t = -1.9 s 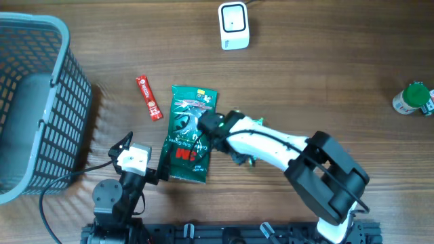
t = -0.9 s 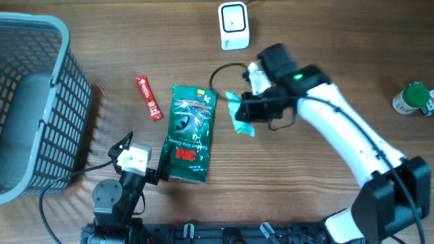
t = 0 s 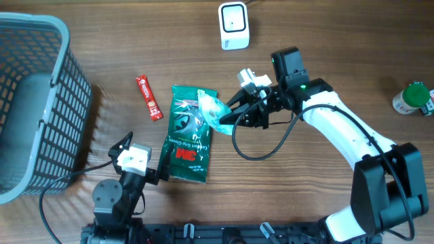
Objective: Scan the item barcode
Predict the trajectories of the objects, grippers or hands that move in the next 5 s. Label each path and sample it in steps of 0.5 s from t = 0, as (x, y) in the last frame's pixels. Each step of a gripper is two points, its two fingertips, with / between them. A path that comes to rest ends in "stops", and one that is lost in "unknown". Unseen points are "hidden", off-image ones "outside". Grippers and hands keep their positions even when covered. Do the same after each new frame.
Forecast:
small light-teal packet: (215, 113) (213, 104) (219, 112) (233, 93) (243, 46) (261, 41) (280, 36) hidden hidden hidden hidden
robot's right gripper: (220, 120)/(218, 115) (217, 111)/(216, 106) (223, 119)/(221, 114) (232, 96)/(235, 97) (244, 50)/(249, 48) (247, 29)/(252, 26) (259, 40)/(264, 37) (413, 34)/(421, 33) outside outside outside

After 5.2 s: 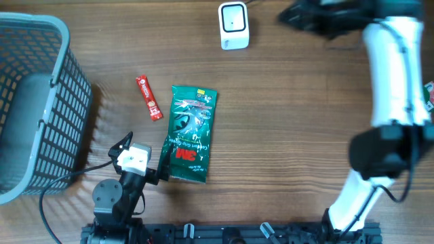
green 3M gloves bag: (190, 134) (191, 140) (206, 113) (191, 86) (175, 73) (170, 77) (178, 85) (198, 94) (220, 93) (209, 56) (200, 35)
robot's right gripper: (271, 24)/(295, 30) (186, 128)/(215, 126) (217, 113)/(218, 113) (186, 96)/(186, 95) (165, 73)/(164, 72) (164, 83)/(164, 82) (173, 79)/(173, 78) (192, 91)/(192, 91) (225, 80)/(225, 80) (219, 46)/(220, 46) (213, 29)/(213, 30)

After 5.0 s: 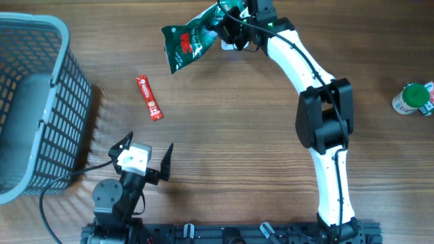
green 3M gloves bag: (200, 35) (225, 71) (333, 97) (398, 129) (415, 145) stops
robot's left gripper: (134, 133)/(169, 144) (134, 133)/(169, 144) (134, 133)/(169, 144) (134, 133)/(169, 144) (134, 133)/(169, 144) (134, 133)/(169, 144) (134, 133)/(169, 144) (134, 133)/(169, 144) (146, 135)/(178, 149) (136, 135)/(165, 134) (141, 125)/(168, 112)
robot's right gripper: (213, 29)/(213, 30) (231, 70)/(232, 70) (355, 76)/(356, 76) outside outside (411, 107)/(425, 140) (198, 57)/(223, 47) (162, 90)/(185, 79) (211, 89)/(241, 93) (273, 103)/(314, 105) (271, 113)/(310, 114)

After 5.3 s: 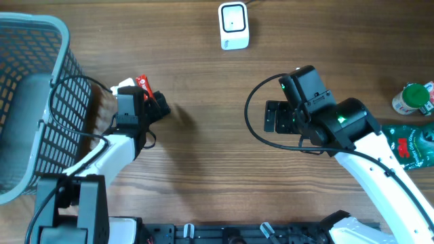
red Nescafe stick sachet: (149, 98) (152, 105) (154, 112) (156, 116) (161, 118) (220, 109) (245, 118) (250, 123) (247, 124) (233, 129) (223, 134)
robot's left gripper: (134, 110)/(161, 97) (133, 102)/(151, 94) (152, 114)/(152, 114) (142, 113)/(170, 105) (156, 120)/(156, 120) (227, 105)/(227, 105) (238, 123)/(255, 124) (151, 78)/(188, 65) (81, 97)/(118, 68) (63, 104)/(98, 69) (65, 106)/(103, 72)
robot's right gripper: (270, 114)/(309, 115) (269, 115)/(307, 116) (269, 113)/(307, 115) (269, 115)/(307, 116) (269, 116)/(307, 117) (301, 103)/(338, 116) (303, 108)/(339, 122) (245, 109)/(274, 110) (243, 124)/(263, 121) (229, 134)/(229, 134) (219, 135)/(220, 136)

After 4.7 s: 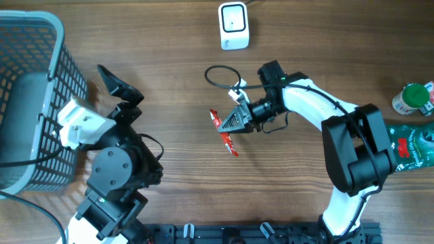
red Nescafe stick sachet: (224, 132) (222, 135) (199, 106) (199, 105) (211, 85) (231, 40) (231, 16) (303, 30) (376, 68) (393, 87) (393, 87)
robot's left gripper: (63, 105)/(99, 70) (72, 102)/(111, 70) (78, 91)/(119, 61) (62, 41)/(125, 35) outside/(34, 128) outside/(61, 127) (1, 140)/(70, 126) outside/(63, 164) outside/(64, 166) outside/(68, 164) (8, 176)/(76, 162)
robot's right gripper: (219, 131)/(220, 131) (218, 133)/(219, 133) (195, 105)/(195, 105) (195, 105)/(195, 105) (217, 110)/(217, 110) (230, 15)/(230, 15) outside (280, 4)/(281, 4) (397, 67)/(410, 78) (376, 4)/(409, 27) (380, 115)/(428, 131)

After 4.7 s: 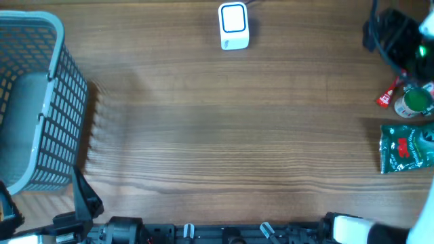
robot's left gripper: outside/(70, 164) (8, 176)/(76, 162) (9, 175)/(76, 162) (81, 217)/(124, 219) (81, 217)/(124, 219) (81, 217)/(124, 219) (81, 217)/(124, 219) (81, 217)/(124, 219) (84, 217)/(124, 220) (109, 174)/(153, 190) (128, 133)/(166, 148)
robot's right gripper: (366, 25)/(405, 45) (366, 184)/(413, 195) (341, 113)/(376, 118) (324, 121)/(347, 133) (323, 124)/(343, 137) (314, 123)/(338, 127) (311, 125)/(347, 124) stops

